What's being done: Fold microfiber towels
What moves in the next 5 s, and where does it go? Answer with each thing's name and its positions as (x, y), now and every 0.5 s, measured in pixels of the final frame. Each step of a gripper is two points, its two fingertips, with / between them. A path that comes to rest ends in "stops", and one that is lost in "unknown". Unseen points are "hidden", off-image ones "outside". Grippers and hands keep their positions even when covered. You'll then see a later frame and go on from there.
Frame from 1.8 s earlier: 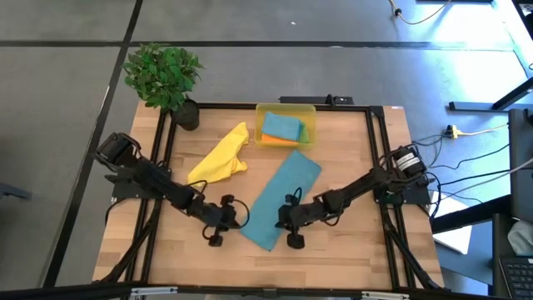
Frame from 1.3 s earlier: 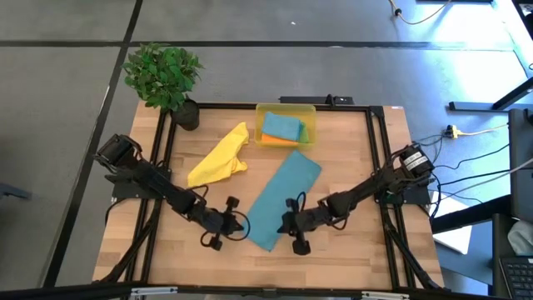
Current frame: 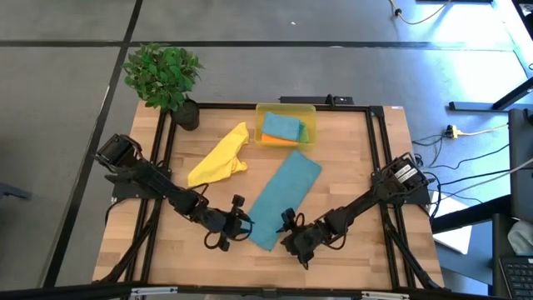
robot's left gripper: (254, 224)/(252, 231) (255, 226)/(253, 233) (256, 222)/(254, 229) (249, 226)/(246, 232) (240, 227)/(237, 233) (239, 232)/(236, 237) (242, 231)/(240, 237) (240, 236)/(240, 237) (231, 234)/(231, 235) (240, 235)/(234, 246) (240, 224)/(234, 235)
robot's right gripper: (281, 241)/(277, 231) (277, 233)/(274, 223) (274, 226)/(272, 216) (275, 233)/(273, 225) (274, 233)/(274, 232) (272, 232)/(272, 232) stops

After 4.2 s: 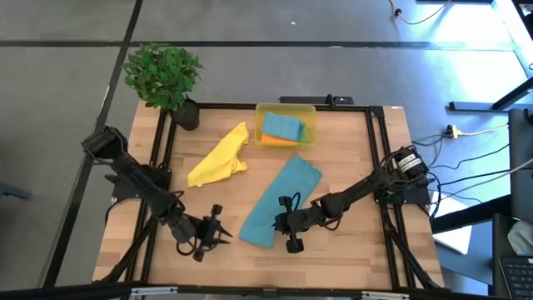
robot's left gripper: (232, 238)/(230, 242) (242, 227)/(236, 238) (243, 226)/(237, 236) (246, 228)/(240, 239) (247, 230)/(241, 239) (246, 232)/(242, 238) (245, 235)/(245, 235) (249, 233)/(249, 233) stops
robot's right gripper: (271, 229)/(271, 228) (271, 230)/(271, 230) (270, 226)/(270, 226) (270, 224)/(270, 224) (270, 224)/(270, 224) (270, 224)/(270, 224) (273, 224)/(273, 223) (285, 230)/(284, 226) (292, 245)/(285, 232) (284, 245)/(279, 235) (278, 247)/(273, 239)

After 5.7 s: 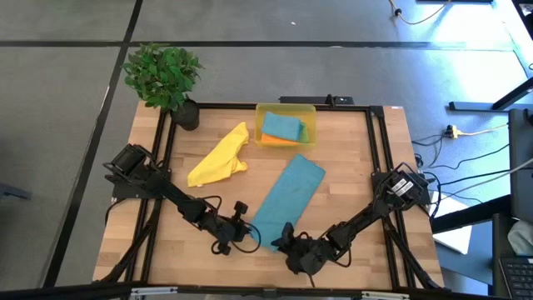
robot's left gripper: (251, 231)/(251, 231) (251, 227)/(247, 234) (250, 222)/(247, 230) (252, 219)/(250, 226) (257, 225)/(255, 231) (256, 227)/(253, 232) (257, 226)/(253, 232) (259, 223)/(255, 228) (259, 220)/(256, 225) (257, 221)/(256, 222) (255, 237)/(255, 237)
robot's right gripper: (275, 248)/(274, 245) (276, 232)/(276, 232) (279, 218)/(279, 218) (279, 213)/(279, 213) (278, 212)/(278, 212) (278, 213)/(278, 212) (278, 212)/(278, 212) (278, 210)/(278, 210) (278, 209)/(278, 209) (278, 209)/(278, 209) (285, 240)/(285, 240)

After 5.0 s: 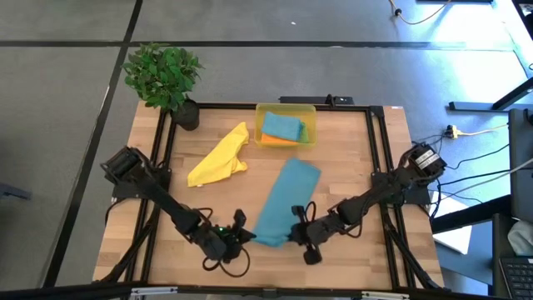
blue microfiber towel: (287, 203) (296, 227) (293, 220) stops
robot's left gripper: (255, 237)/(255, 237) (252, 257)/(252, 257) (256, 246)/(256, 246) (262, 235)/(259, 243) (258, 231)/(255, 241) (266, 243)/(263, 252) (266, 234)/(265, 244) (267, 244)/(264, 254) (266, 248)/(264, 253) (271, 233)/(269, 242) (269, 225)/(267, 235)
robot's right gripper: (285, 240)/(285, 240) (302, 268)/(302, 268) (289, 237)/(289, 236) (290, 229)/(290, 229) stops

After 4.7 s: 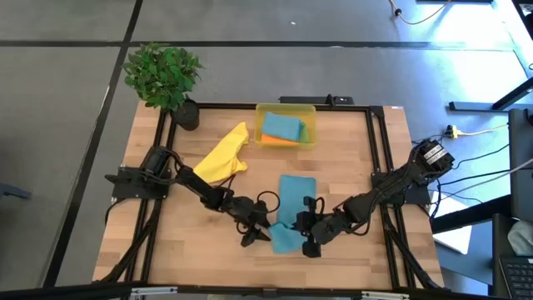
robot's left gripper: (271, 230)/(269, 240) (268, 223)/(266, 233) (272, 228)/(269, 238) (273, 226)/(270, 236) (272, 230)/(269, 240) (272, 231)/(270, 239) (273, 234)/(273, 235) (275, 236)/(275, 236) (274, 236)/(274, 236) (269, 234)/(269, 234) (259, 255)/(259, 255)
robot's right gripper: (290, 229)/(290, 228) (290, 230)/(290, 229) (290, 230)/(290, 229) (289, 230)/(289, 230) (289, 230)/(289, 230) (289, 230)/(289, 230) (289, 232)/(289, 232) (290, 236)/(290, 229) (289, 233)/(289, 227) (294, 239)/(294, 239) (292, 257)/(292, 257)

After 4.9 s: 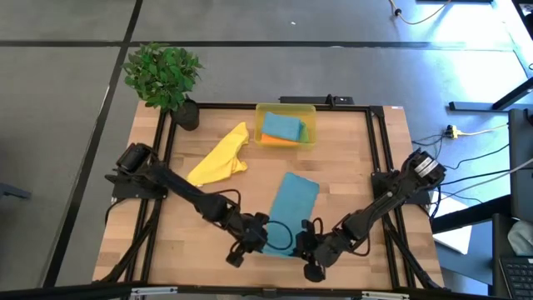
blue microfiber towel: (291, 215) (292, 219) (292, 221) (294, 214) (294, 209) (293, 206) (292, 203) (291, 198) stops
robot's left gripper: (261, 253)/(261, 253) (262, 261)/(262, 261) (271, 244)/(271, 244) (278, 207)/(278, 207) (276, 193)/(276, 193) (275, 185)/(275, 185) (274, 185)/(274, 185) (274, 177)/(274, 177) (271, 158)/(271, 163) (276, 192)/(275, 198) (280, 181)/(280, 186)
robot's right gripper: (292, 257)/(292, 257) (298, 266)/(298, 266) (305, 258)/(305, 258) (314, 217)/(314, 217) (312, 202)/(312, 202) (308, 197)/(308, 197) (305, 195)/(305, 195) (306, 186)/(307, 185) (308, 181)/(312, 176) (305, 195)/(308, 190) (299, 193)/(299, 192)

